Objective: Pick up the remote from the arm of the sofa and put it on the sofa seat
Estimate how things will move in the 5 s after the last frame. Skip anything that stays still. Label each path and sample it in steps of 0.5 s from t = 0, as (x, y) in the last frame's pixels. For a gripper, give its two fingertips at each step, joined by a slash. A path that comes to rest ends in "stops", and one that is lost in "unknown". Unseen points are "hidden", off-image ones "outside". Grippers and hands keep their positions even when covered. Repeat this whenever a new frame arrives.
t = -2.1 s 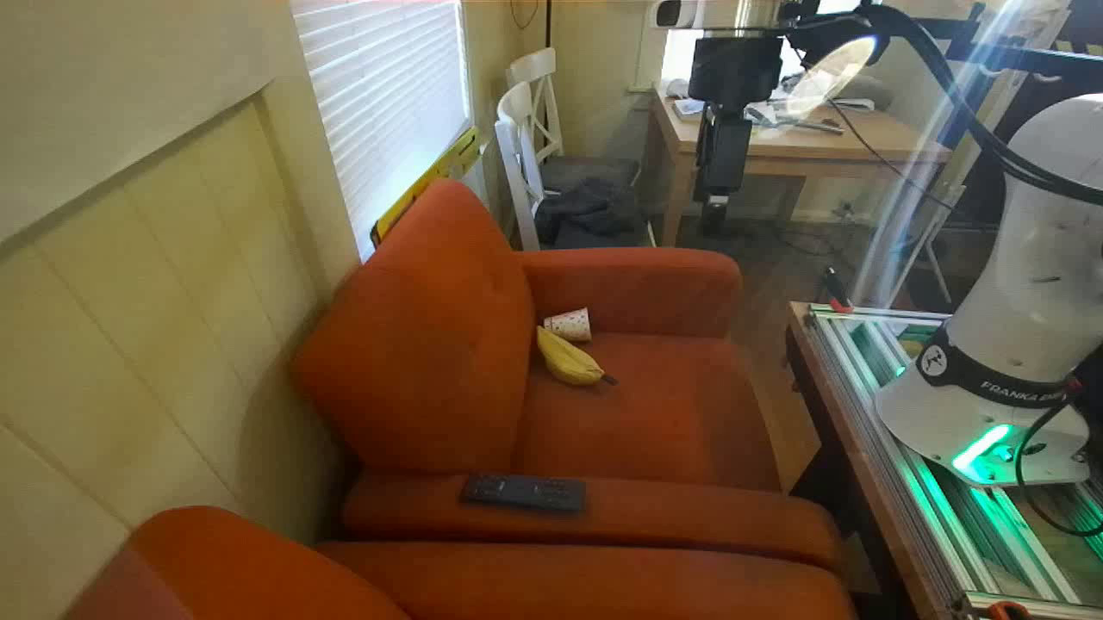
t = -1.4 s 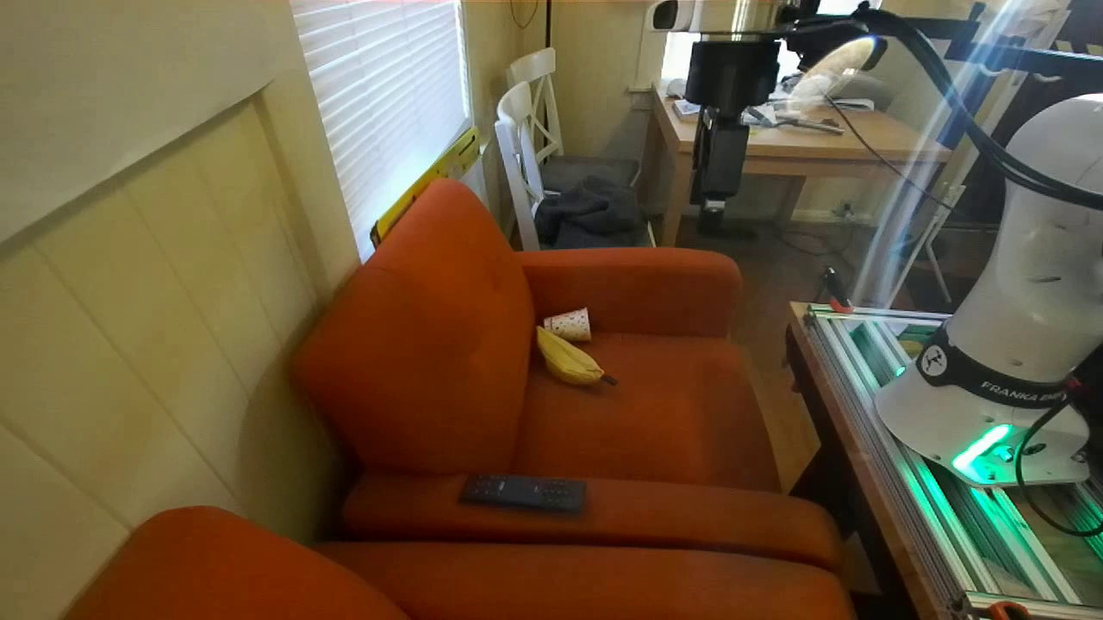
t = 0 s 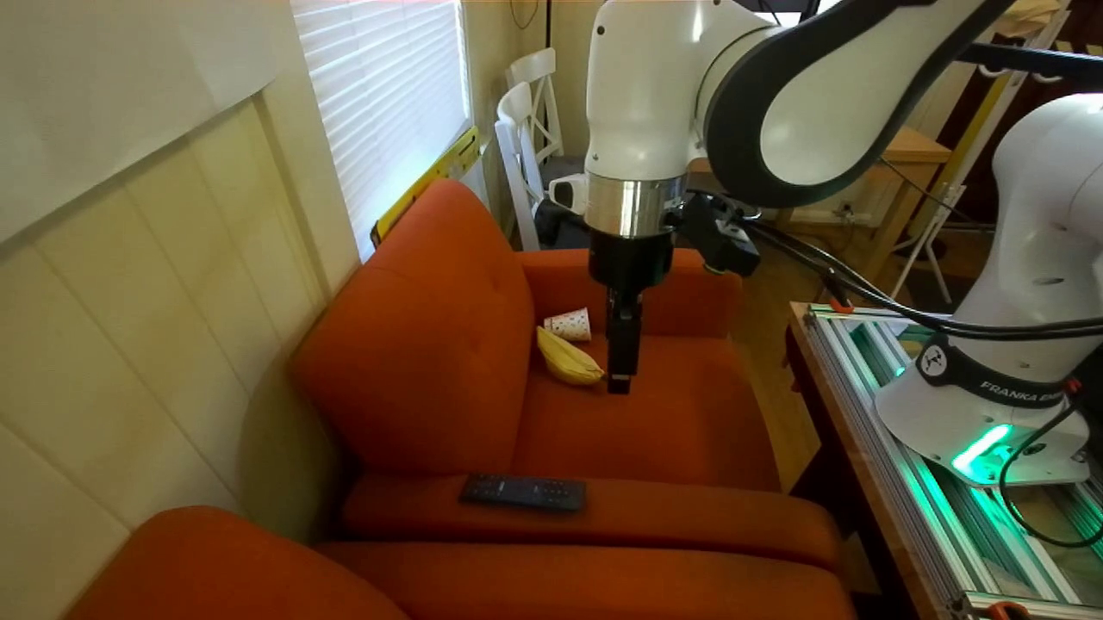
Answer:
black remote control: (522, 493) (522, 493) (522, 493) (522, 493) (522, 493) (522, 493) (522, 493) (519, 496) (523, 488) (533, 461) (545, 427)
gripper: (617, 339)/(616, 387) (592, 382)/(576, 432) (569, 417)/(547, 468) (555, 441)/(532, 492) (550, 455)/(525, 506) (536, 463)/(510, 513) (530, 472)/(504, 522) (522, 485)/(508, 511) (525, 484)/(511, 510) (538, 451)/(521, 472) (553, 427)/(531, 439)

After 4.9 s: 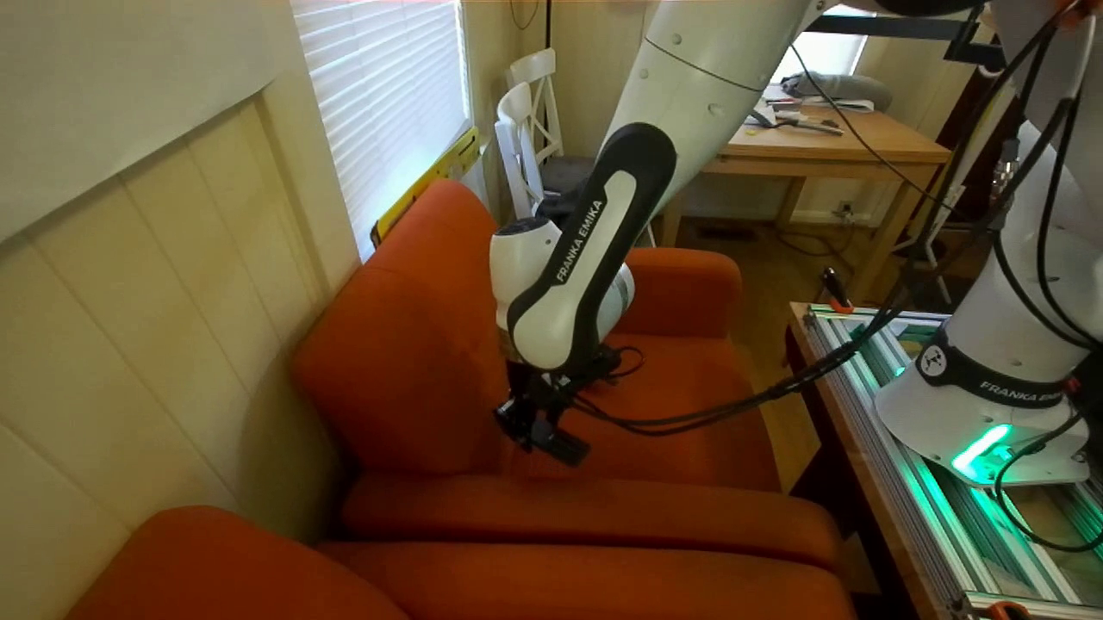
black remote control: (541, 432) (558, 418) (585, 425) (591, 425) (597, 425) (601, 430) (604, 438) (606, 442) stops
gripper: (550, 433)/(529, 447) (570, 422)/(547, 430) (603, 431)/(580, 437) (620, 431)/(597, 434) (617, 430)/(594, 433) (616, 438)/(593, 440) (620, 444)/(597, 446) (620, 445)/(597, 447) (622, 446)/(597, 448) (623, 436)/(580, 439) (596, 421)/(552, 426)

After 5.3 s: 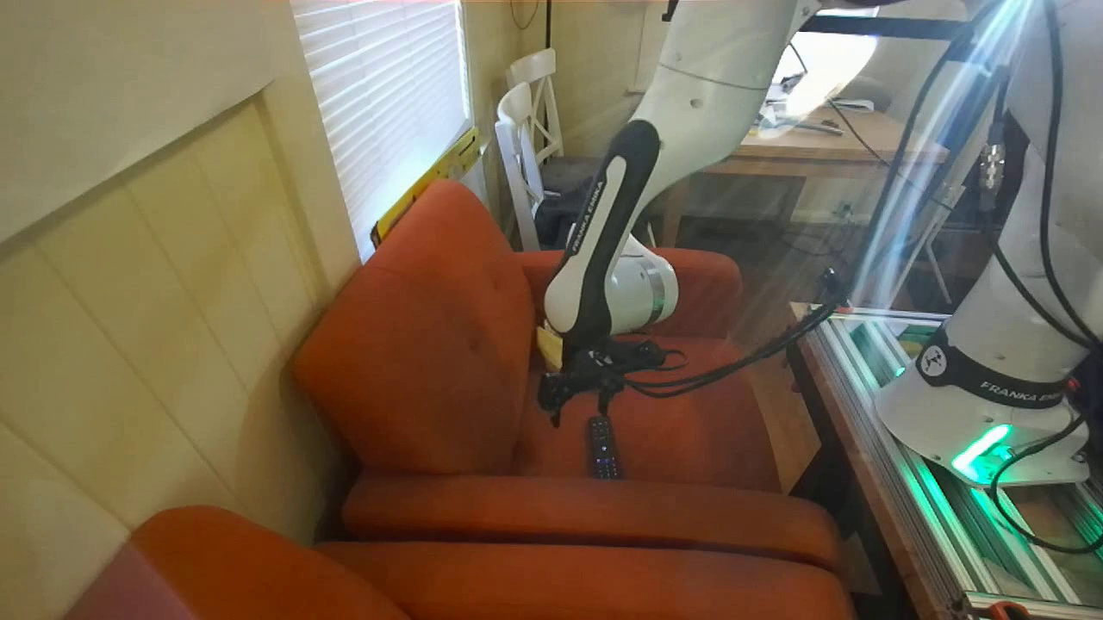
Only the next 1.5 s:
gripper: (601, 412)/(557, 423) (626, 397)/(592, 425) (625, 376)/(609, 418) (624, 373)/(610, 416)

